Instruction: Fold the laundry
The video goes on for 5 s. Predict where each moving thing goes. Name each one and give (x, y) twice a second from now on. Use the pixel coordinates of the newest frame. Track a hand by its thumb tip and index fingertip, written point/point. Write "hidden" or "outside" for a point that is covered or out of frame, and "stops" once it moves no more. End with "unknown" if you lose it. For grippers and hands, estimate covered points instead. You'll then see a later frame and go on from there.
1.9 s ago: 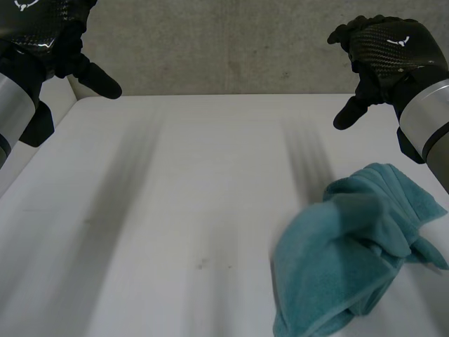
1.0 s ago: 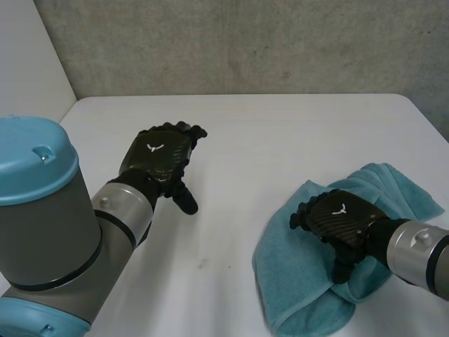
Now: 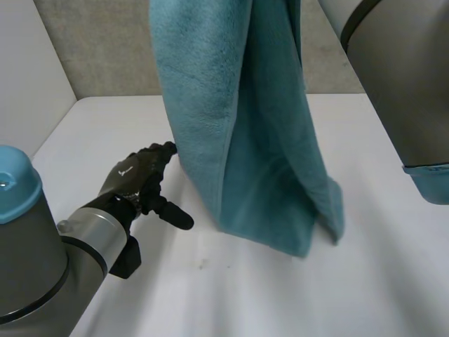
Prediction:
teal towel: (247, 112) (247, 117) (254, 148) (235, 204) (235, 204) (239, 204) (236, 196) (234, 187) (231, 181) (230, 185) (228, 189)
left robot hand: (191, 225)/(175, 147) (201, 225)/(186, 168) (143, 154)/(145, 132) (144, 180)/(147, 164) (137, 211)/(138, 159) (145, 180)/(148, 159) (136, 177)/(140, 156) (128, 174)/(131, 153) (119, 171)/(123, 149) (113, 167)/(117, 145) (107, 164)/(111, 141)
right robot hand: outside outside (337, 61)/(325, 36) (337, 188)/(325, 165) (351, 195)/(341, 171) (349, 194)/(335, 173) (346, 202)/(334, 180) (343, 210)/(333, 188) (340, 217)/(332, 194) (341, 219)/(332, 192) (342, 221)/(332, 191)

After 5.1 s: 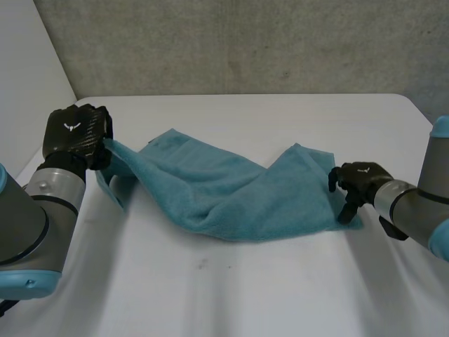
teal towel: (228, 190) (228, 190) (214, 132) (196, 61) (186, 16) (203, 77) (221, 138) (235, 187) (234, 185) (226, 176) (219, 166)
left robot hand: (105, 163)/(110, 140) (105, 166)/(110, 144) outside outside outside outside outside (107, 182)/(114, 161) (107, 179)/(113, 157) (100, 156)/(106, 136) (93, 133)/(99, 114)
right robot hand: (342, 221)/(332, 190) (335, 219)/(329, 200) outside outside outside outside outside (369, 233)/(361, 209) (362, 216)/(356, 196) (373, 153)/(367, 135) (385, 90)/(377, 74)

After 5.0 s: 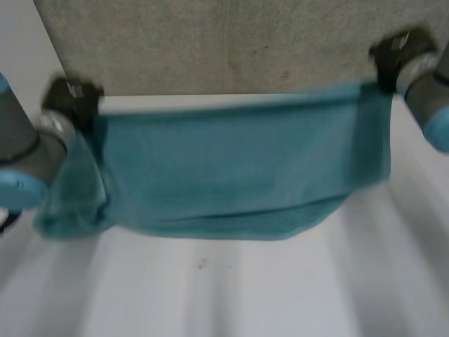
teal towel: (219, 166) (220, 58) (214, 165) (215, 170) (223, 186) (230, 202) (228, 193) (230, 187) (225, 186) (229, 187) (230, 187)
left robot hand: (93, 133)/(99, 114) (56, 70)/(60, 52) (92, 199)/(96, 182) (86, 207)/(87, 186) (73, 203)/(76, 183) (59, 198)/(66, 180) (83, 169)/(94, 139) (90, 160)/(107, 112) (73, 156)/(94, 107) (90, 177)/(112, 131) (88, 187)/(96, 149)
right robot hand: (385, 90)/(377, 74) (394, 67)/(387, 46) (376, 197)/(367, 181) (394, 196)/(385, 180) (407, 200)/(397, 184) (420, 204)/(409, 189) (386, 173)/(376, 147) (375, 162)/(365, 116) (374, 171)/(365, 120) (373, 179)/(364, 129) (372, 183)/(362, 132)

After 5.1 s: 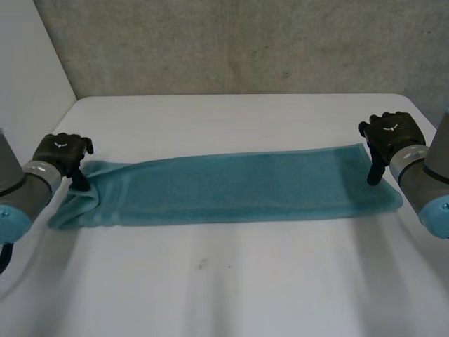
teal towel: (230, 187) (219, 184) (221, 172) (228, 184) (234, 195) (224, 99) (225, 100) (235, 160) (235, 162) (235, 164) (231, 156)
left robot hand: (86, 188)/(91, 152) (79, 147)/(85, 129) (52, 126)/(60, 103) (68, 155)/(75, 135) (83, 184)/(90, 167) outside (88, 166)/(95, 146) (86, 171)/(93, 151) (82, 179)/(89, 159) (79, 189)/(88, 168) (73, 186)/(81, 166)
right robot hand: (372, 183)/(362, 133) (370, 178)/(361, 127) (314, 171)/(295, 121) (339, 190)/(319, 151) (363, 208)/(343, 180) outside (342, 205)/(327, 177) (358, 192)/(338, 161) (385, 171)/(357, 133) (336, 181)/(302, 149) (359, 174)/(331, 153)

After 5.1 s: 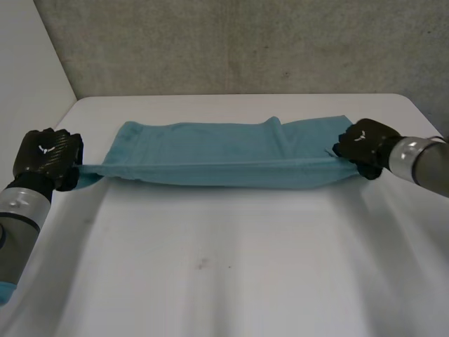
teal towel: (230, 154) (248, 181) (255, 182) (240, 136) (236, 131) (249, 177) (250, 179) (250, 179) (250, 179) (252, 168) (255, 155)
left robot hand: (72, 185)/(80, 165) (69, 197)/(77, 179) (78, 162)/(86, 146) (71, 132)/(78, 114) (72, 138)/(79, 120) (85, 170)/(91, 152) (83, 170)/(90, 152) (83, 171)/(90, 152) (83, 171)/(90, 152) (76, 163)/(83, 144) (67, 153)/(74, 135)
right robot hand: (363, 173)/(337, 154) (407, 231)/(382, 203) (393, 186)/(368, 161) (376, 155)/(356, 124) (364, 186)/(344, 147) (359, 235)/(328, 192) (353, 212)/(316, 176) (351, 220)/(316, 190) (357, 223)/(324, 195) (391, 195)/(368, 170) (432, 160)/(421, 137)

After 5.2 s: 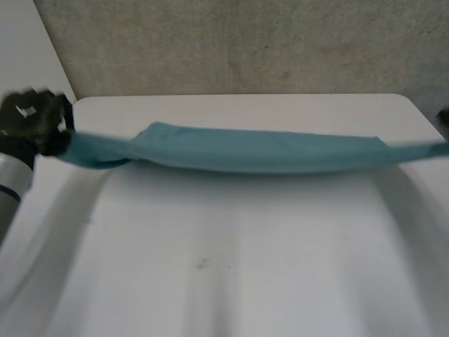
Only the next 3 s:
teal towel: (256, 150) (251, 198) (264, 89) (251, 69) (246, 173) (253, 203) (249, 191)
left robot hand: (63, 149)/(71, 131) (75, 160)/(81, 145) outside (41, 87)/(49, 67) (55, 209)/(65, 193) (79, 176)/(90, 159) (116, 166)/(130, 117)
right robot hand: (448, 145)/(442, 124) (448, 154)/(438, 136) outside outside (435, 226)/(405, 195) (436, 201)/(411, 176) (386, 160)/(375, 131)

